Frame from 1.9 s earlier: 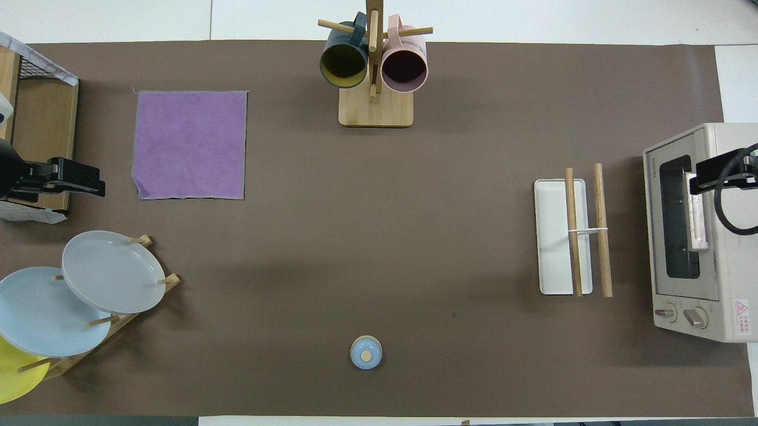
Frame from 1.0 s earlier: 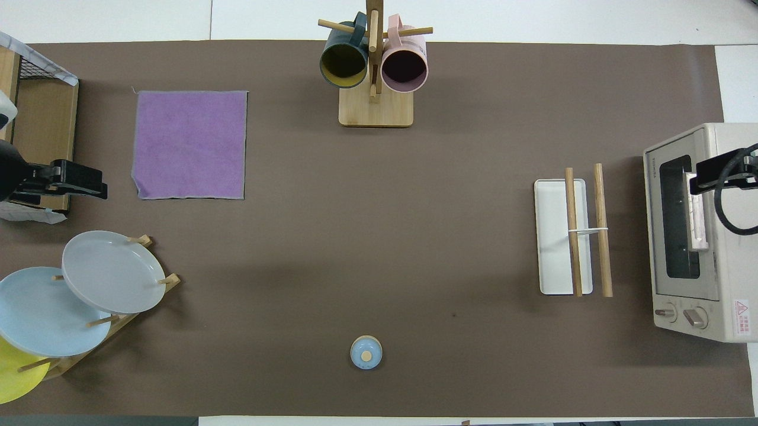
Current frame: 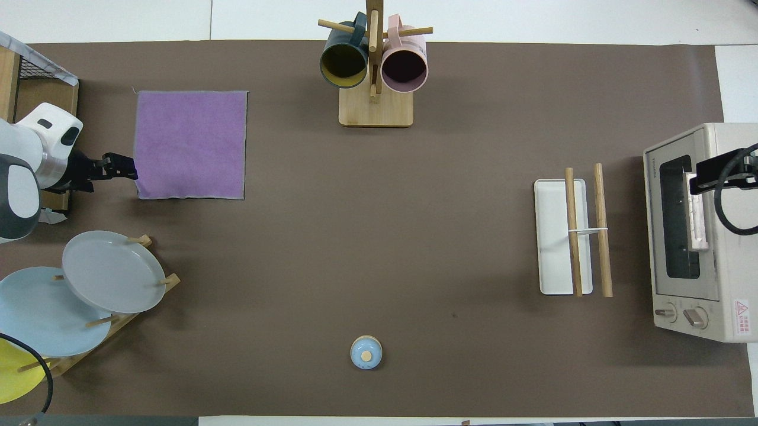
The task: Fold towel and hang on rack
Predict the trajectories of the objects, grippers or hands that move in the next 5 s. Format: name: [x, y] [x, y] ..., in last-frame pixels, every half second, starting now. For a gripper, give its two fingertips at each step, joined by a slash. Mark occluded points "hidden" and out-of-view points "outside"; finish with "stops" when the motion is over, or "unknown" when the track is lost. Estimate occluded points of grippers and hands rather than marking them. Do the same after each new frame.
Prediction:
purple and grey towel: [189, 144] [189, 144] [189, 144] [189, 145] [186, 146] [186, 146] [205, 148] [220, 166] stops
robot's left gripper: [133, 173]/[93, 186] [151, 173]/[119, 187] [152, 185]/[128, 194] [142, 189]/[134, 192] [133, 190]/[132, 190] [124, 180]/[123, 180] [182, 178]/[181, 178] [227, 215]/[226, 215] [228, 208]/[197, 200] [198, 187]/[156, 186] [210, 189]/[173, 189]

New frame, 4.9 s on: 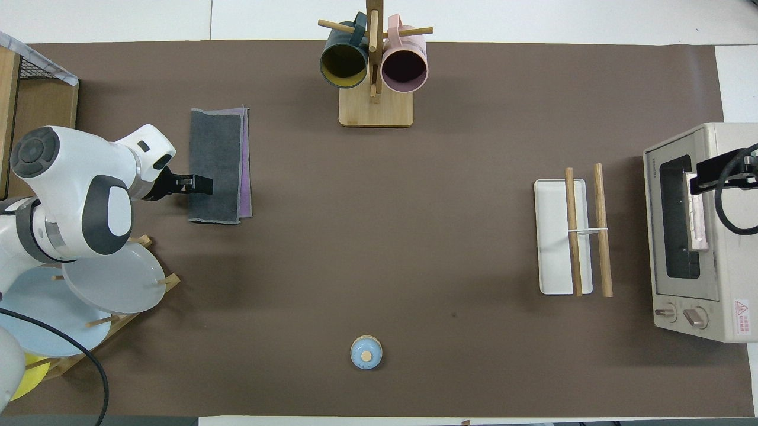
purple and grey towel: [220, 166] [220, 166] [220, 166] [220, 166] [217, 164] [212, 171] [229, 172] [268, 184] [351, 192] [385, 193] [405, 194]
robot's left gripper: [208, 188]/[170, 188] [212, 189]/[179, 191] [210, 190]/[185, 192] [203, 192]/[196, 192] [201, 190]/[199, 190] [189, 166]/[188, 167] [217, 159]/[216, 161] [286, 173]/[286, 175] [352, 173]/[353, 176] [389, 189]/[390, 191] [398, 193]/[399, 195]
robot's right gripper: outside/[698, 187] outside/[698, 187] outside/[698, 187] outside/[694, 191] [748, 201]/[678, 199] [739, 203]/[671, 201] [675, 214]/[618, 211] [617, 217]/[567, 207] [557, 236]/[524, 192] [480, 231]/[471, 170] [444, 224]/[437, 164]

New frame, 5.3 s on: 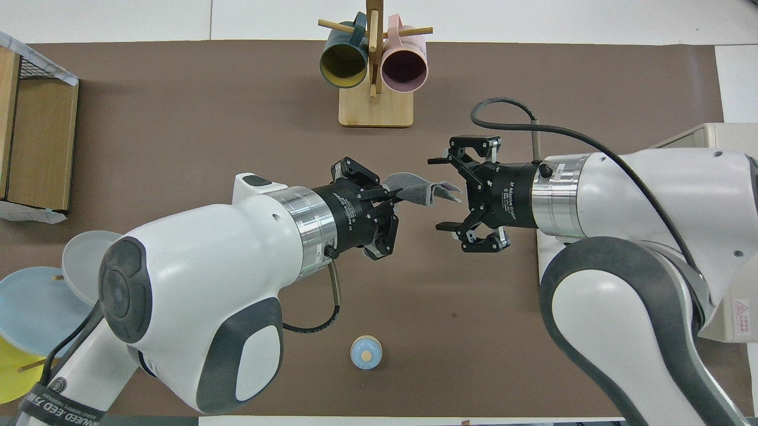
purple and grey towel: [409, 194] [409, 195] [416, 205] [457, 231] [537, 244] [579, 251] [589, 246] [595, 241] [596, 244] [599, 246] [592, 247]
robot's left gripper: [398, 192]/[399, 194] [398, 192]/[399, 194] [403, 191]/[412, 211] [360, 160]/[379, 219] [290, 134]/[293, 194] [225, 123]/[212, 177] [167, 151]/[127, 185] [119, 194]/[58, 205] [101, 207]/[35, 210] [119, 190]/[57, 195] [114, 191]/[51, 194]
robot's right gripper: [432, 221]/[424, 163] [421, 198]/[419, 186] [428, 201]/[427, 200] [466, 219]/[465, 218] [546, 236]/[545, 235] [601, 241]/[600, 240] [626, 229]/[625, 229] [639, 229]/[637, 229] [637, 235]/[635, 235] [644, 242]/[643, 242] [655, 240]/[634, 244]

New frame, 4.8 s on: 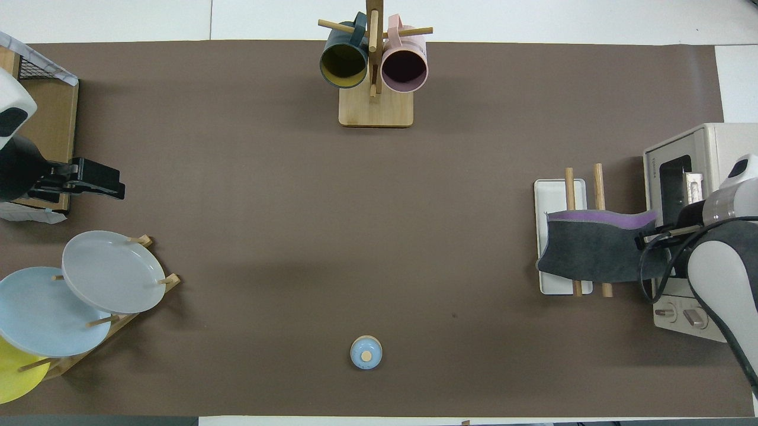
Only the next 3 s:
purple and grey towel: [600, 246] [582, 247] stops
robot's right gripper: [646, 242]/[641, 243] [671, 235]/[631, 244] [737, 217]/[678, 225] [757, 207]/[686, 210] stops

